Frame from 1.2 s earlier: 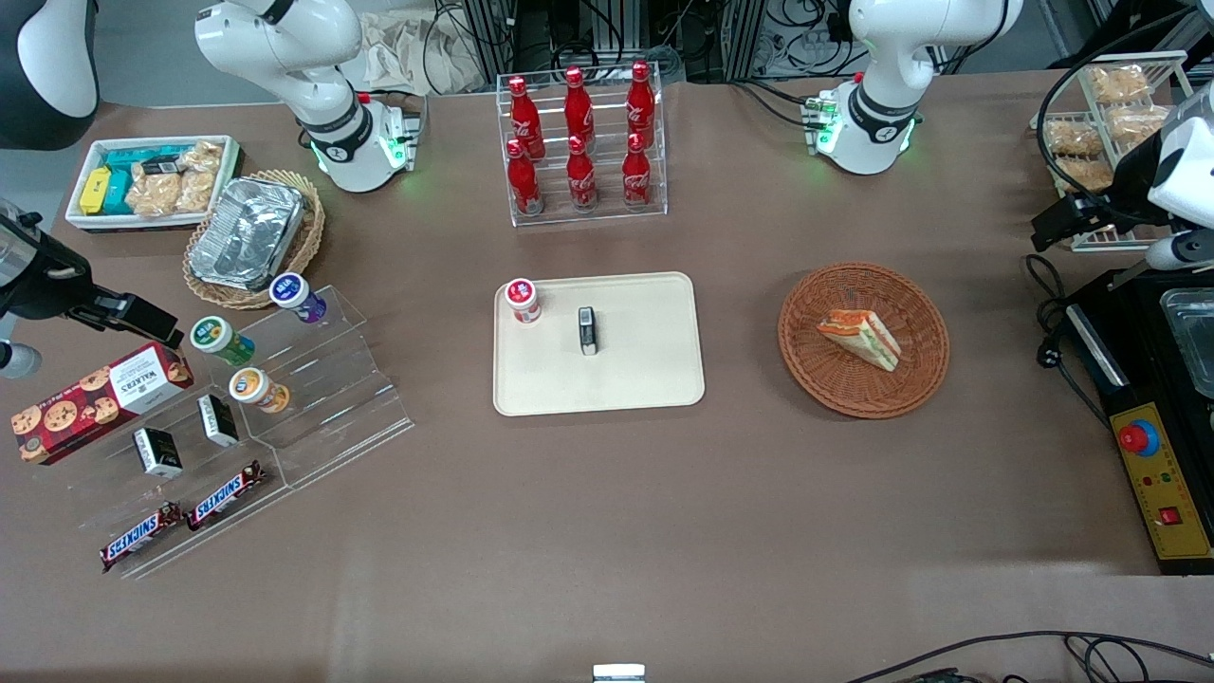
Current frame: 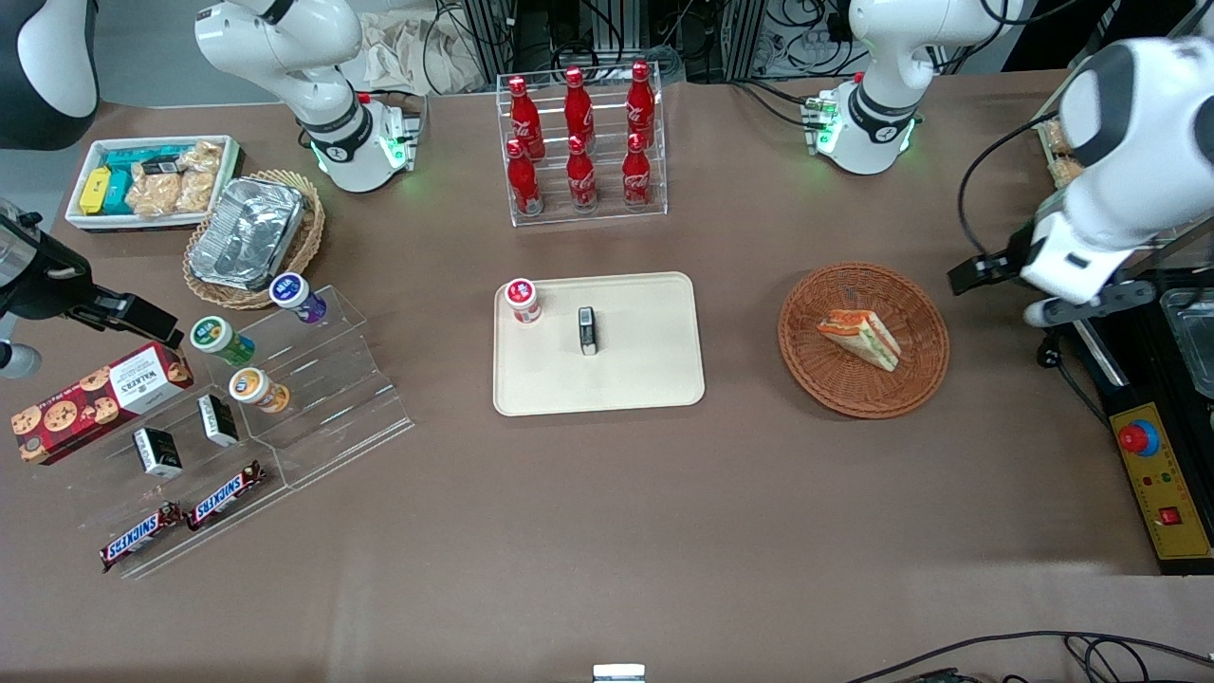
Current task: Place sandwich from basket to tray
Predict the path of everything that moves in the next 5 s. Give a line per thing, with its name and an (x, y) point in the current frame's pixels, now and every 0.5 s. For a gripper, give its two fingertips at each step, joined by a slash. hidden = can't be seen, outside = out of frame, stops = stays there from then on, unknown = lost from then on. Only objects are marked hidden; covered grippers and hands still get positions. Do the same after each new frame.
wrapped triangular sandwich: (861, 338) (861, 338) (861, 338) (861, 338) (861, 338) (862, 339) (872, 338) (910, 321) (926, 301) (883, 290) (829, 283)
gripper: (956, 289)/(1016, 274) (913, 314)/(961, 293) (894, 345)/(929, 313) (869, 353)/(898, 316) (858, 351)/(882, 314) (855, 343)/(868, 324) (867, 341)/(874, 330) (915, 317)/(922, 308) (929, 293)/(938, 284) (881, 282)/(891, 275) (825, 270)/(836, 264)

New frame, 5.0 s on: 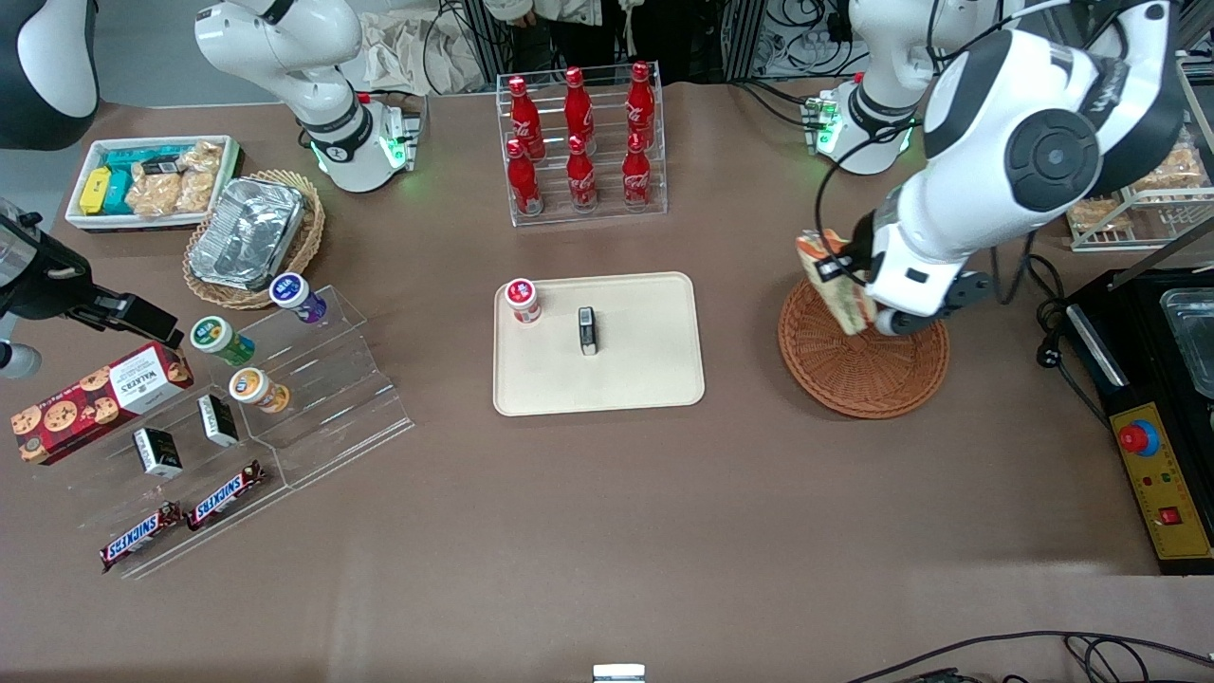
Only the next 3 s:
wrapped triangular sandwich: (835, 281) (735, 316) hidden hidden hidden (662, 359) (662, 359)
gripper: (829, 271)/(840, 265) (731, 303)/(741, 300) (675, 333)/(684, 331) (655, 345)/(663, 344) (662, 355)/(696, 350) (783, 345)/(840, 333) (907, 317)/(968, 297)

